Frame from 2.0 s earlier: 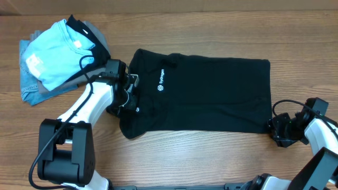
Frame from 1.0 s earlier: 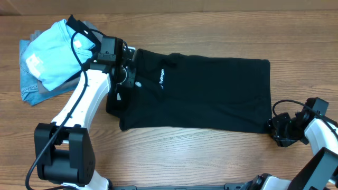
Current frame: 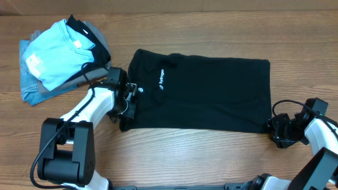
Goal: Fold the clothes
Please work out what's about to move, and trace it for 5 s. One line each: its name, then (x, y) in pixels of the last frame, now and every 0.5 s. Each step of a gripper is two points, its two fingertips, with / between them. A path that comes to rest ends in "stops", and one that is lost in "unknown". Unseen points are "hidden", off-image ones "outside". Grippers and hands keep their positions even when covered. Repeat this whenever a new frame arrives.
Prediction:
robot's left gripper: (129, 114)/(129, 114) (121, 109)/(123, 109) (120, 108)/(121, 108) (109, 100)/(121, 101) (106, 71)/(129, 73) (134, 57)/(154, 62) (144, 64)/(155, 67) (148, 66)/(148, 66) (143, 58)/(143, 58) (137, 56)/(137, 56) (135, 61)/(136, 61)
robot's right gripper: (264, 125)/(270, 138) (260, 124)/(269, 139) (257, 136)/(257, 137) (259, 135)/(260, 137) (268, 115)/(276, 127) (271, 83)/(280, 96) (270, 85)/(278, 98) (272, 82)/(280, 94) (285, 63)/(295, 74) (269, 65)/(278, 76) (259, 63)/(268, 72)

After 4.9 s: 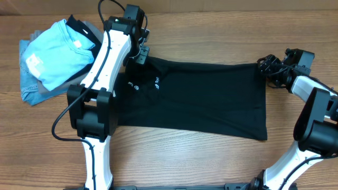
black t-shirt: (189, 96) (189, 96) (189, 97) (188, 100) (186, 103) stops
robot's left gripper: (136, 61)/(136, 61) (135, 61)/(136, 61) (135, 63)/(135, 63) (128, 72)/(128, 72) (119, 81)/(122, 83) (109, 93)/(111, 93) (113, 93)/(127, 94) (127, 100)/(132, 101) (120, 98)/(121, 98) (117, 95)/(117, 95) (117, 94)/(117, 94)
robot's right gripper: (259, 63)/(268, 72) (257, 64)/(264, 72) (260, 71)/(260, 72) (263, 72)/(263, 72) (266, 100)/(267, 100) (266, 111)/(267, 112) (261, 105)/(273, 118) (258, 103)/(269, 116) (258, 103)/(269, 116) (258, 99)/(267, 108) (254, 101)/(259, 106)

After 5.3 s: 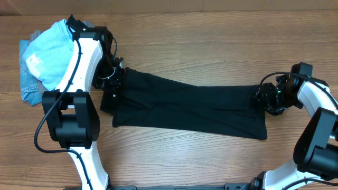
black t-shirt: (185, 105) (185, 105) (185, 105) (184, 106) (184, 106) (185, 106) (189, 104) (199, 102) (191, 101) (180, 101) (180, 101)
robot's left gripper: (117, 94)/(117, 94) (117, 94)/(117, 94) (117, 94)/(117, 94) (116, 98)/(116, 98) (111, 101)/(119, 101) (105, 99)/(123, 99) (106, 99)/(122, 99) (110, 81)/(124, 80) (108, 66)/(125, 65) stops
robot's right gripper: (251, 98)/(260, 107) (254, 103)/(254, 103) (263, 97)/(263, 97) (267, 116)/(272, 120) (263, 101)/(278, 116) (254, 111)/(269, 127) (249, 118)/(250, 119) (273, 94)/(274, 94) (227, 91)/(227, 92) (198, 97)/(208, 101) (221, 95)/(221, 95)

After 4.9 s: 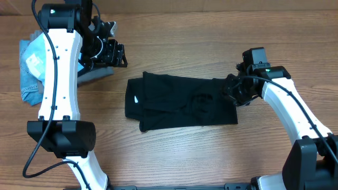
black t-shirt: (180, 101) (180, 101) (180, 101) (180, 101) (180, 101) (180, 101) (182, 102) (182, 104) (159, 107) (165, 108) (171, 110)
robot's left gripper: (108, 66)/(126, 65) (108, 65)/(126, 64) (107, 66)/(127, 64) (106, 64)/(129, 63) (110, 84)/(134, 81) (119, 104)/(138, 100) (136, 102)/(151, 100) (149, 108)/(150, 108) (123, 89)/(123, 89) (172, 95)/(172, 95) (177, 103)/(193, 105)
robot's right gripper: (220, 94)/(224, 97) (192, 86)/(192, 86) (205, 102)/(206, 103) (176, 119)/(176, 119) (214, 95)/(224, 100) (227, 94)/(237, 101) stops

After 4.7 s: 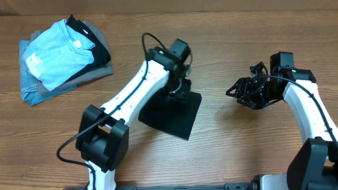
robot's left gripper: (176, 98)/(187, 100) (165, 102)/(178, 103) (151, 93)/(163, 91) (143, 94)/(161, 94) (136, 94)/(158, 94) (136, 90)/(159, 91) (144, 79)/(166, 81) (149, 89)/(167, 91) (148, 89)/(168, 91) (143, 97)/(162, 95) (142, 106)/(159, 105)
robot's right gripper: (227, 94)/(237, 101) (226, 95)/(236, 102) (192, 102)/(206, 104) (169, 116)/(184, 116) (189, 127)/(189, 127) (203, 120)/(212, 122) (197, 93)/(206, 96) (204, 102)/(204, 102) (215, 103)/(223, 106) (199, 116)/(210, 119) (201, 126)/(201, 126)

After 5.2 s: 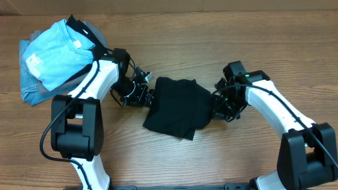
black t-shirt: (177, 107) (176, 108) (176, 108) (177, 109) (179, 109) (183, 110) (186, 112) (185, 113) (184, 116) (172, 105) (116, 40)
robot's left gripper: (143, 106)/(158, 107) (146, 110)/(155, 111) (143, 111)/(151, 112) (144, 100)/(161, 98) (158, 103)/(174, 102) (171, 106)/(181, 106) (170, 108)/(181, 106) (165, 106)/(178, 103) (180, 110)/(187, 109) (171, 106)/(174, 105) (112, 37)/(115, 36)
robot's right gripper: (210, 118)/(211, 118) (204, 112)/(210, 114) (189, 126)/(195, 128) (194, 132)/(199, 135) (193, 132)/(199, 134) (196, 134)/(201, 136) (208, 100)/(213, 103) (201, 117)/(204, 119) (200, 117)/(202, 119) (205, 123)/(206, 124) (207, 111)/(209, 112)

